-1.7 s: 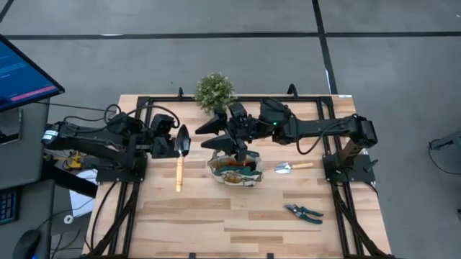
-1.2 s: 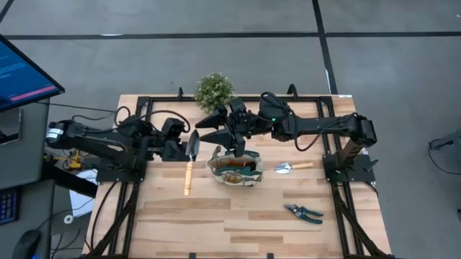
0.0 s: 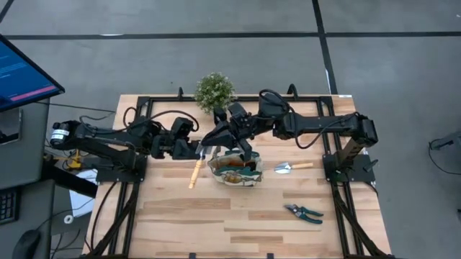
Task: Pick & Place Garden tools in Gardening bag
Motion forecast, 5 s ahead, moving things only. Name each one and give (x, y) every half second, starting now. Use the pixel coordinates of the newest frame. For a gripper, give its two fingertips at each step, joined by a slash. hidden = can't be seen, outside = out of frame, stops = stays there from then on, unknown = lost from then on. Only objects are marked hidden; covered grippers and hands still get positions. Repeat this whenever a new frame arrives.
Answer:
wide trowel with wooden handle: (200, 159) (212, 150) (223, 140) (235, 131) (235, 137) (235, 144) (236, 146) (238, 148) (239, 149) (241, 152) (244, 155)
floral gardening bag: (236, 168) (236, 168) (236, 168) (236, 168) (236, 168) (236, 168) (237, 169) (240, 170) (242, 170) (243, 171) (245, 174)
robot's left gripper: (200, 148)/(196, 148) (204, 144)/(198, 144) (203, 143)/(196, 142) (202, 126)/(198, 125) (174, 108)/(173, 108) (169, 107)/(169, 107) (170, 107)/(169, 107) (179, 109)/(179, 109) (192, 68)/(192, 68) (189, 63)/(189, 63) (186, 61)/(186, 61)
robot's right gripper: (202, 143)/(202, 143) (211, 135)/(211, 135) (260, 117)/(260, 117) (234, 121)/(234, 121) (228, 134)/(228, 134) (231, 137)/(231, 137) (235, 141)/(235, 141) (234, 139)/(234, 139) (238, 143)/(238, 143) (240, 148)/(240, 148) (243, 149)/(243, 149)

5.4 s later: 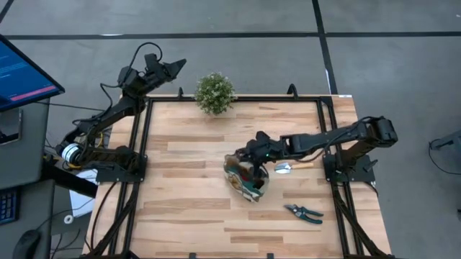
wide trowel with wooden handle: (247, 158) (251, 157) (259, 160) (261, 162) (263, 163) (264, 164) (264, 165) (259, 160) (250, 153) (239, 144) (236, 142)
floral gardening bag: (247, 176) (249, 174) (256, 176) (258, 177) (259, 179) (259, 180) (259, 180) (255, 176) (248, 169) (239, 161) (237, 159)
robot's left gripper: (185, 60)/(185, 60) (180, 56)/(180, 56) (178, 54)/(178, 54) (178, 54)/(178, 54) (178, 54)/(178, 54) (179, 55)/(179, 55) (176, 56)/(176, 56) stops
robot's right gripper: (243, 157)/(243, 157) (247, 154)/(247, 154) (255, 157)/(255, 157) (257, 162)/(258, 159) (258, 167)/(262, 159) (269, 163)/(274, 155) (287, 195)/(292, 190) (275, 199)/(278, 195) (265, 171)/(268, 167) (264, 152)/(265, 148) (282, 156)/(285, 146)

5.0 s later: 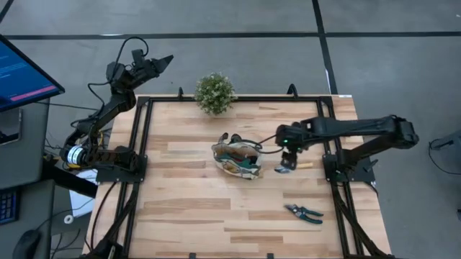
narrow trowel with wooden handle: (292, 167) (292, 167) (292, 167) (292, 167) hidden hidden hidden (261, 155) (257, 165) (253, 162) (250, 160)
robot's right gripper: (282, 156)/(285, 146) (293, 170)/(294, 160) (292, 172)/(294, 162) (290, 170)/(291, 167) (289, 168)/(290, 167) (282, 139)/(284, 138) (268, 134)/(270, 132) (259, 158)/(260, 156) (256, 167)/(257, 166) (249, 160)/(251, 159) (246, 159)/(248, 158)

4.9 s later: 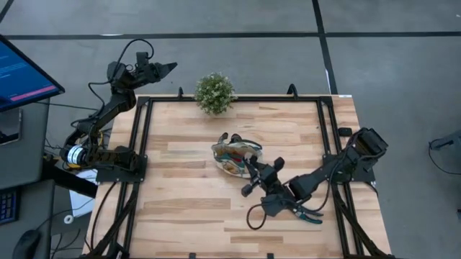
robot's right gripper: (246, 160)/(248, 159) (247, 157)/(249, 156) (250, 153)/(252, 152) (246, 154)/(248, 153) (246, 157)/(248, 156) (248, 154)/(249, 153) (245, 157)/(248, 154) (243, 163)/(251, 155) (232, 159)/(237, 149) (225, 161)/(227, 150) (222, 161)/(222, 157)

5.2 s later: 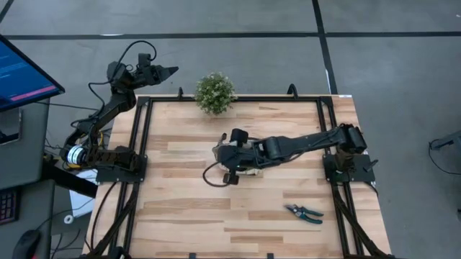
robot's right gripper: (221, 156)/(221, 155) (225, 158)/(225, 158) (233, 153)/(233, 153) (243, 154)/(243, 154) (253, 153)/(253, 153) (253, 157)/(253, 157) (248, 160)/(248, 160) (240, 165)/(245, 159) (246, 164)/(253, 153) (293, 201)/(298, 190) (302, 220)/(309, 206)

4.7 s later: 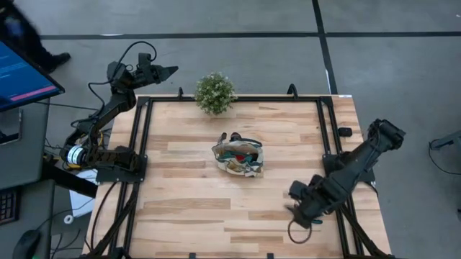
green pruning shears: (304, 214) (304, 214) (304, 214) (305, 212) (304, 206) (283, 196) (270, 191) (268, 192) (265, 185) (259, 178) (255, 176)
robot's right gripper: (300, 211)/(306, 198) (308, 225)/(314, 211) (316, 229)/(323, 216) (316, 226)/(322, 214) (316, 221)/(321, 215) (287, 214)/(295, 213) (265, 200)/(278, 201) (253, 208)/(257, 200) (277, 200)/(264, 188) (276, 190)/(263, 183) (276, 196)/(262, 189)

